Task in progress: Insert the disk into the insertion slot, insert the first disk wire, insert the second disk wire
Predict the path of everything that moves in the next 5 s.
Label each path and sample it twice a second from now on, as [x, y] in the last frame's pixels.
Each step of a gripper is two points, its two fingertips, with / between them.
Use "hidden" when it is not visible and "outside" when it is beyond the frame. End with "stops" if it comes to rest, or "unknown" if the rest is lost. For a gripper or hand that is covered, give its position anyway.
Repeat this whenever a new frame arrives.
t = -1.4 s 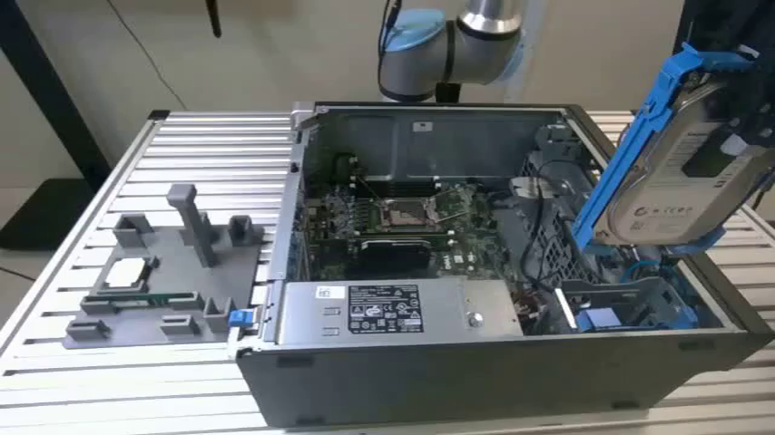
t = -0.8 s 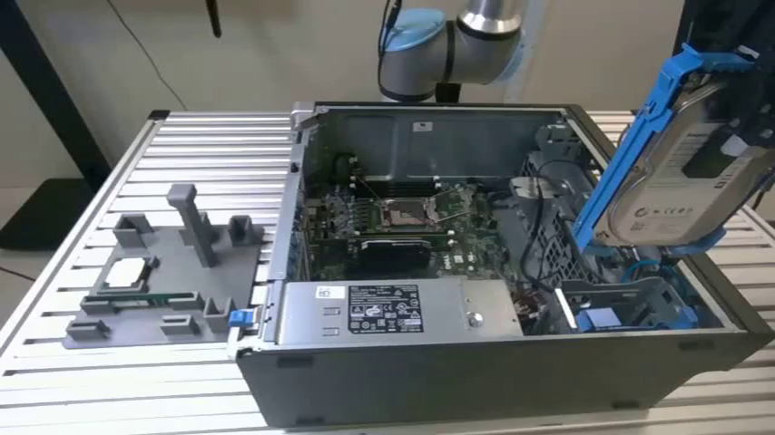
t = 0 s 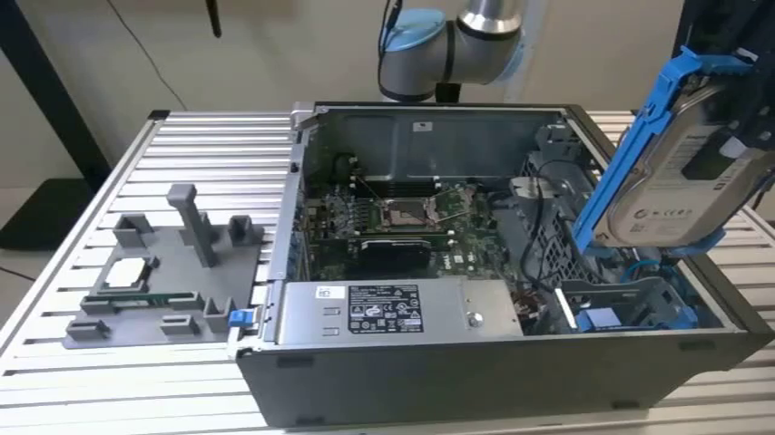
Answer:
hard disk in blue caddy: [689, 161] [685, 167] [681, 173] [677, 180] [674, 186] [675, 190] [673, 197] [669, 205] [665, 213] [660, 222] [657, 228]
gripper: [686, 166]/[686, 166] [684, 173]/[684, 173] [678, 181]/[678, 181] [672, 187]/[672, 187] [669, 191]/[669, 191] [672, 194]/[672, 194] [675, 200]/[675, 200] [676, 208]/[676, 208] [672, 216]/[672, 216] [666, 224]/[666, 224] [662, 231]/[662, 231]

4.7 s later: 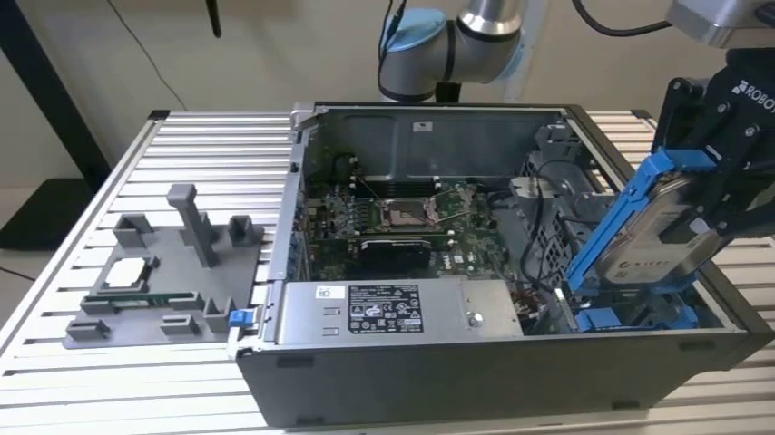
hard disk in blue caddy: [659, 225] [656, 230] [653, 235] [651, 240] [648, 246] [644, 252] [639, 258] [636, 263] [612, 300] [595, 327] [595, 327]
gripper: [664, 227]/[664, 227] [661, 233]/[661, 233] [659, 237]/[659, 237] [656, 241]/[656, 241] [654, 244]/[654, 244] [650, 250]/[650, 250] [645, 256]/[645, 256] [641, 261]/[641, 261] [626, 216]/[677, 295] [628, 211]/[680, 290] [628, 208]/[681, 287]

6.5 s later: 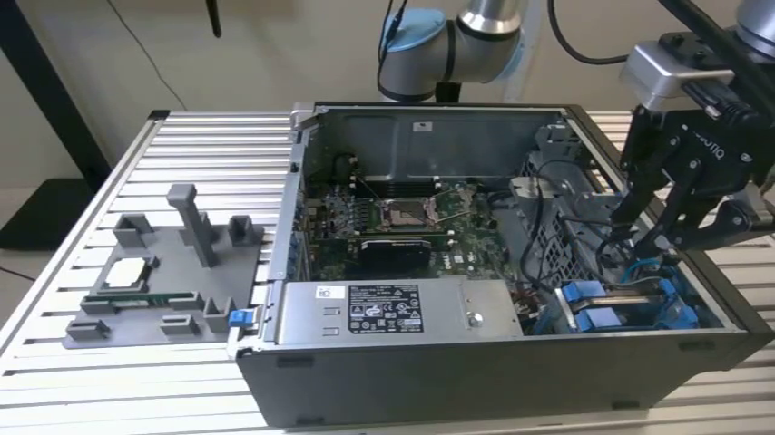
gripper: [617, 194]/[665, 267] [611, 194]/[660, 266] [608, 192]/[658, 264] [607, 188]/[658, 261] [608, 185]/[658, 258] [607, 184]/[657, 256] [606, 184]/[655, 256] [622, 228]/[622, 228] [628, 233]/[628, 233] [634, 239]/[634, 239] [638, 245]/[638, 245]

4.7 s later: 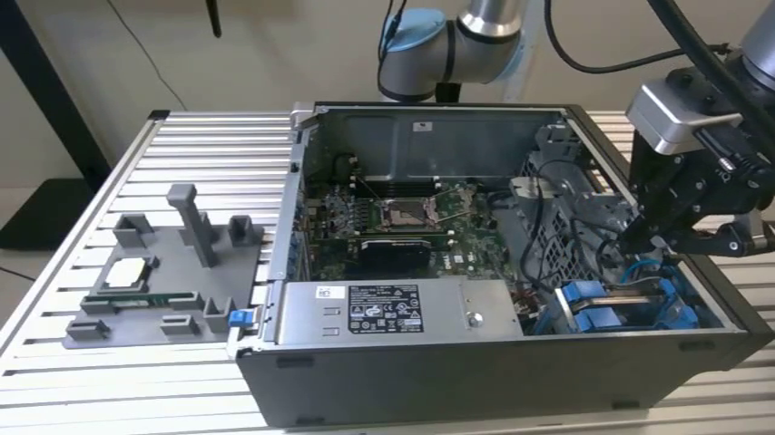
gripper: [636, 242]/[636, 242] [638, 246]/[638, 246] [638, 250]/[638, 250] [638, 254]/[638, 254] [635, 258]/[635, 258] [637, 262]/[637, 262] [646, 264]/[646, 264] stops

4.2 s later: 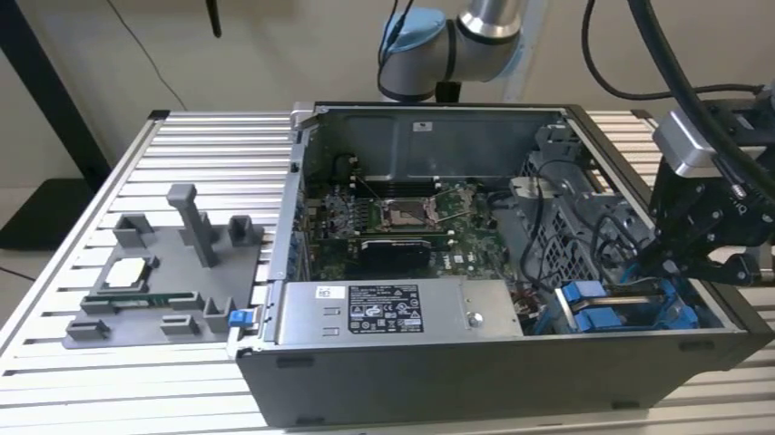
gripper: [649, 265]/[649, 265] [648, 267]/[648, 267] [648, 269]/[648, 269] [648, 271]/[648, 271] [648, 273]/[648, 273] [648, 274]/[648, 274] [647, 275]/[647, 275] [646, 276]/[646, 276] [645, 278]/[645, 278] stops

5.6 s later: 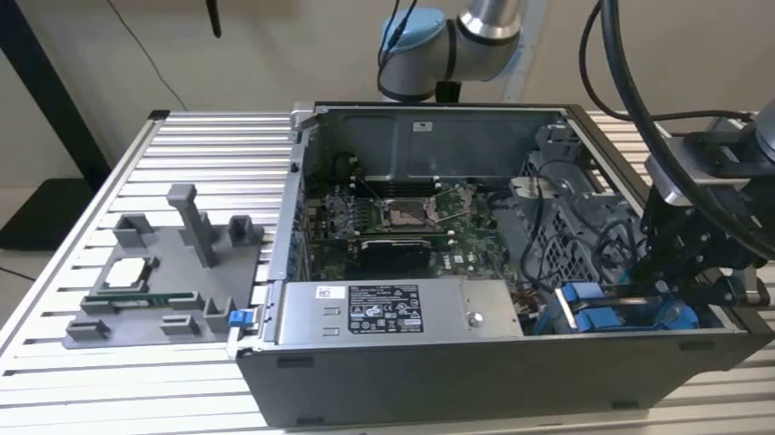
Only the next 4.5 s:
gripper: [632, 239]/[670, 316] [639, 229]/[679, 307] [647, 217]/[689, 296] [649, 212]/[692, 290] [653, 211]/[696, 289] [658, 210]/[702, 288] [663, 210]/[708, 288] stops

